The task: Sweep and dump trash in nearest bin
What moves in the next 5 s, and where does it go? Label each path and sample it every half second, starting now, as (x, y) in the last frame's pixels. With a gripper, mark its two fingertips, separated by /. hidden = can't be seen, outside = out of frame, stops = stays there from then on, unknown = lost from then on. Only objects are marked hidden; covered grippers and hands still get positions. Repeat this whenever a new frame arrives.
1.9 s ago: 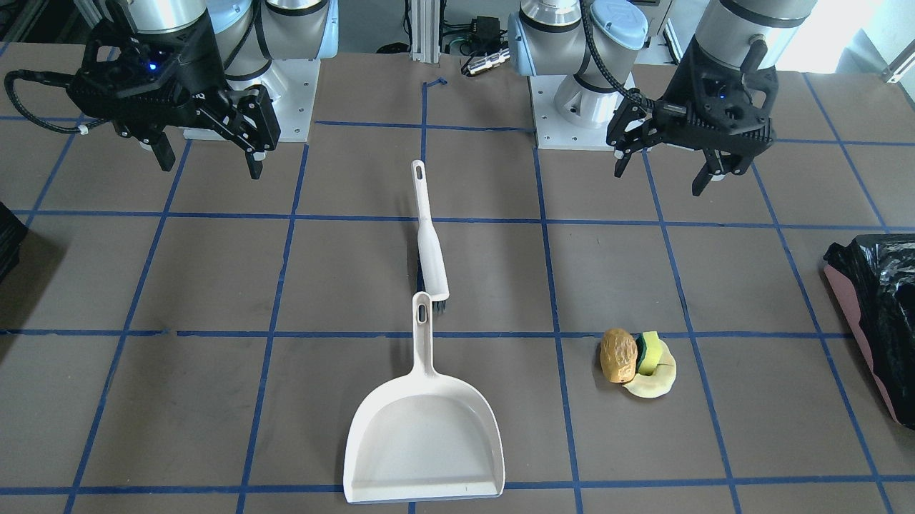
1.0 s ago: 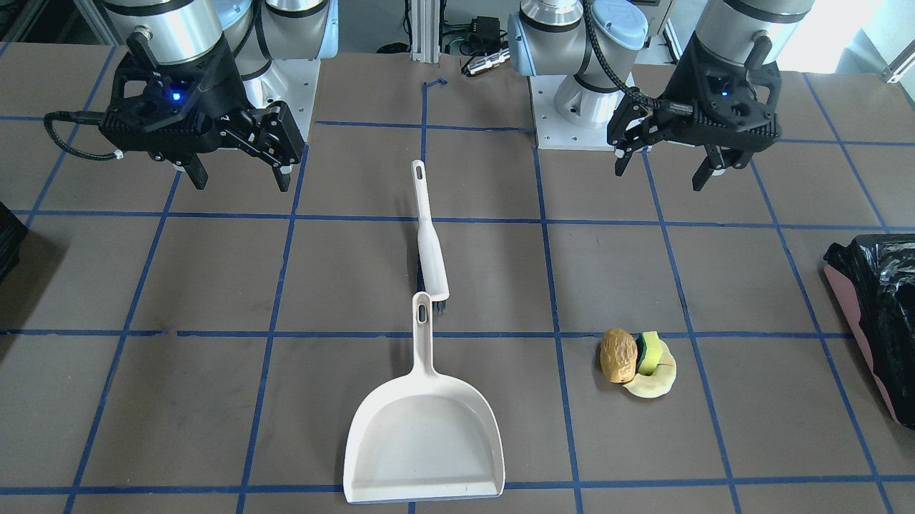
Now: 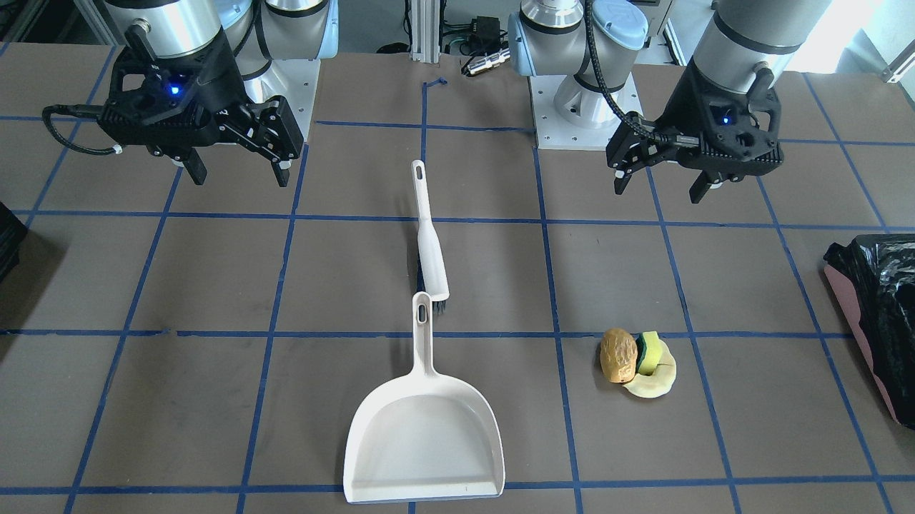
robot's left gripper: (687, 199)/(618, 191) (687, 199)/(619, 191) (686, 196)/(618, 188) (685, 195)/(617, 187) (684, 200)/(617, 193) (678, 244)/(612, 239) (651, 291)/(587, 288) (631, 353)/(567, 353) (558, 384)/(495, 385) (482, 368)/(422, 364) (463, 343)/(407, 338)
robot's right gripper: (282, 184)/(205, 182) (283, 183)/(206, 181) (283, 183)/(206, 181) (283, 183)/(206, 181) (283, 183)/(206, 181) (326, 172)/(255, 173) (400, 159)/(343, 163) (433, 174)/(383, 183) (435, 186)/(390, 195) (435, 189)/(396, 197) (437, 186)/(406, 194)

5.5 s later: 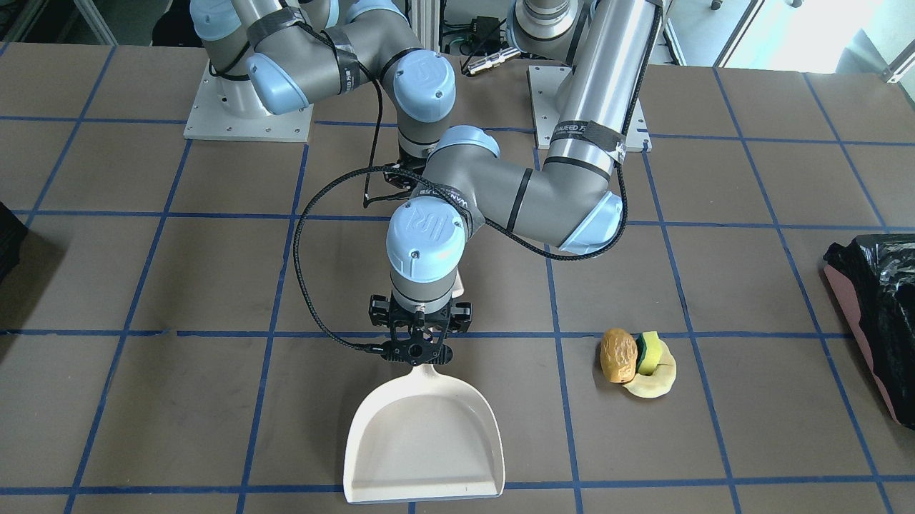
white hand brush: (436, 237) hidden hidden (418, 229) (412, 224) (419, 226) (462, 241) (512, 258) (554, 270) (595, 281) (595, 282)
white dustpan: (423, 418) (413, 419) (422, 423) (475, 430) (556, 424) (635, 410) (697, 381) (754, 350) (759, 347) (755, 350) (748, 354)
robot's left gripper: (444, 330)/(394, 327) (429, 331)/(409, 329) (435, 328)/(415, 326) (507, 337)/(486, 333) (614, 340)/(593, 330) (711, 333)/(693, 318) (792, 319)/(777, 300) (856, 317)/(844, 298) (863, 336)/(856, 317) (851, 349)/(845, 330) (834, 351)/(827, 332)
robot's right gripper: (431, 187)/(410, 192) (426, 188)/(413, 190) (433, 183)/(419, 182) (438, 179)/(425, 175) (454, 184)/(442, 178) (465, 189)/(454, 181) (500, 203)/(489, 195) (557, 224)/(545, 216) (607, 233)/(595, 225) (632, 241)/(620, 235) (643, 255)/(630, 249)

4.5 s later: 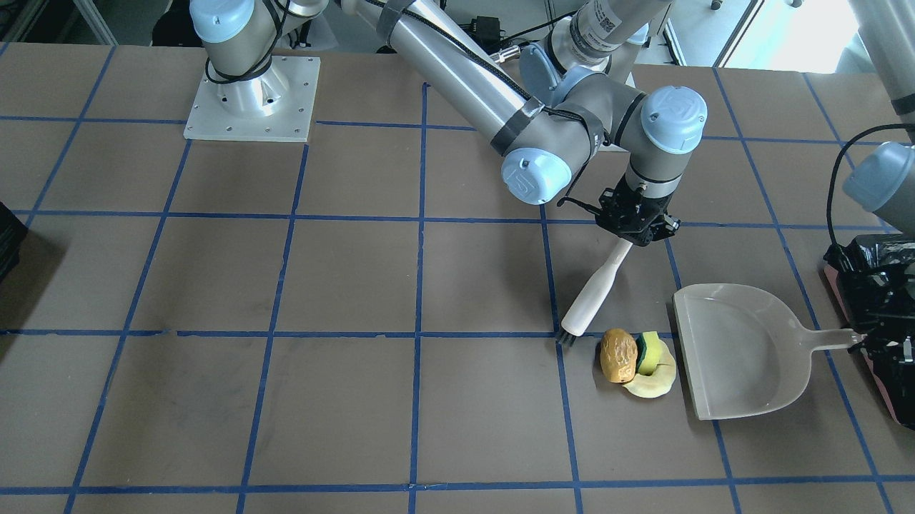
white hand brush: (598, 281) (595, 282) (592, 284) (585, 287) (595, 303) (634, 312) (662, 315) (665, 309) (589, 286) (512, 262) (443, 241)
white dustpan: (755, 350) (747, 354) (740, 358) (736, 361) (736, 361) (735, 361) (735, 361) (736, 360) (742, 350) (748, 340) (760, 329)
brown bread roll: (618, 356) (618, 356) (618, 356) (618, 356) (624, 355) (667, 352) (699, 344) (718, 335) (723, 328) (727, 321) (738, 313)
yellow-green sponge: (649, 351) (649, 351) (649, 351) (649, 351) (656, 352) (696, 359) (727, 364) (746, 365) (750, 354) (755, 343) (767, 331)
pale yellow curved slice: (653, 376) (653, 376) (653, 376) (653, 376) (659, 377) (694, 386) (720, 391) (737, 391) (745, 382) (753, 372) (767, 362)
robot's left gripper: (850, 349)/(844, 330) (833, 351)/(826, 333) (828, 353)/(821, 335) (824, 354)/(817, 336) (822, 353)/(815, 335) (820, 353)/(813, 335) (820, 353)/(813, 335) (820, 353)/(813, 335) (824, 353)/(816, 334) (835, 340)/(827, 323) (839, 316)/(830, 298)
robot's right gripper: (634, 242)/(621, 236) (643, 255)/(630, 250) (633, 248)/(621, 242) (619, 229)/(606, 223) (612, 247)/(599, 242) (622, 257)/(608, 257) (640, 264)/(627, 270) (632, 255)/(619, 262) (583, 227)/(569, 229) (493, 187)/(479, 188) (440, 178)/(426, 178)

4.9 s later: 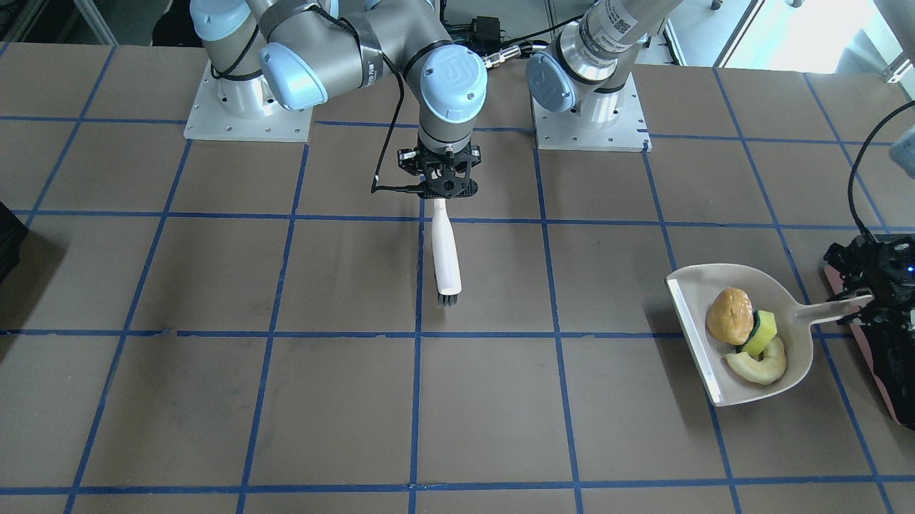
white hand brush: (445, 241) (435, 240) (426, 238) (421, 236) stops
white dustpan: (753, 331) (810, 314) (866, 298) hidden hidden hidden hidden hidden hidden hidden hidden
brown bread roll: (731, 316) (793, 298) (856, 280) hidden hidden hidden hidden (914, 320) stops
yellow-green sponge: (759, 333) (821, 318) (882, 304) hidden hidden hidden hidden hidden hidden hidden hidden
pale yellow curved slice: (759, 364) (822, 347) (885, 329) hidden hidden hidden hidden hidden hidden hidden hidden
robot's left gripper: (836, 320)/(827, 303) (883, 291)/(874, 273) outside outside outside outside outside outside outside outside outside
robot's right gripper: (443, 178)/(429, 178) (441, 178)/(428, 177) (437, 177)/(424, 175) (433, 181)/(420, 180) (441, 186)/(405, 183) (449, 188)/(400, 184) (461, 152)/(400, 150) (434, 140)/(365, 136) (319, 159)/(241, 157) (246, 157)/(165, 157) (244, 153)/(163, 153)

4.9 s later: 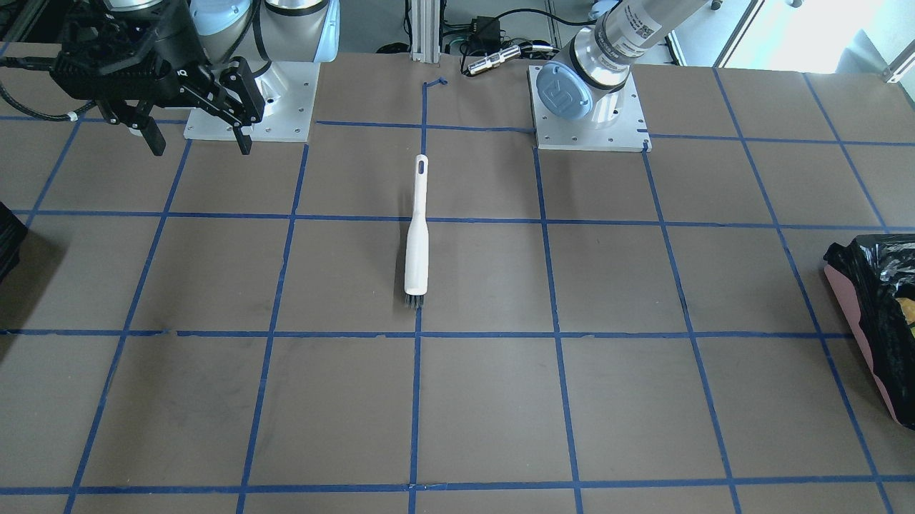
white dustpan: hidden hidden (858, 385) (800, 392) (691, 405) (582, 417) (505, 423) (435, 428) (406, 429) stops
robot's left gripper: outside outside outside (848, 291)/(821, 285) (714, 305)/(690, 304) (586, 309)/(563, 307) (490, 316)/(468, 313) (439, 331)/(418, 329) (426, 345)/(406, 343) (419, 341)/(399, 341) (414, 331)/(394, 331)

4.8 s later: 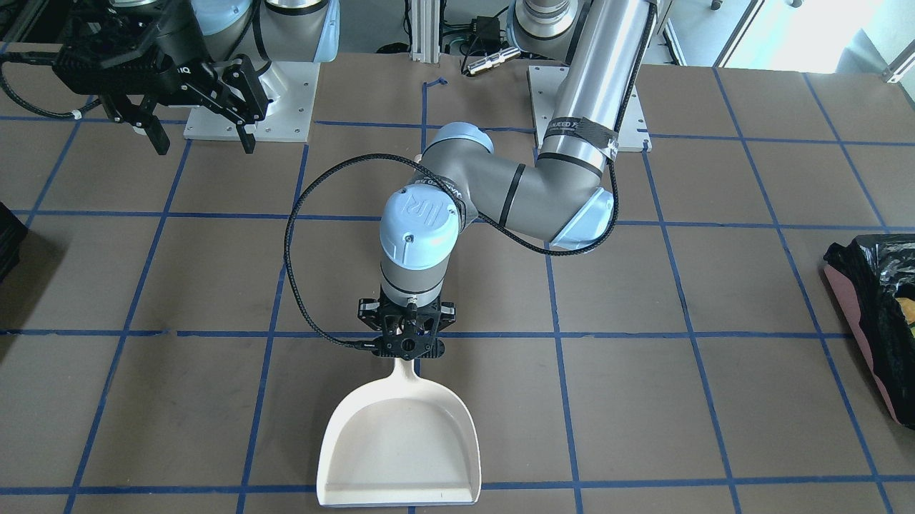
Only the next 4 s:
robot's left gripper: (414, 334)/(394, 333) (414, 331)/(393, 330) (431, 325)/(377, 324) (472, 314)/(413, 317) (538, 294)/(478, 304) (610, 255)/(546, 262) (642, 196)/(574, 199) (663, 168)/(590, 163) (669, 162)/(597, 157)

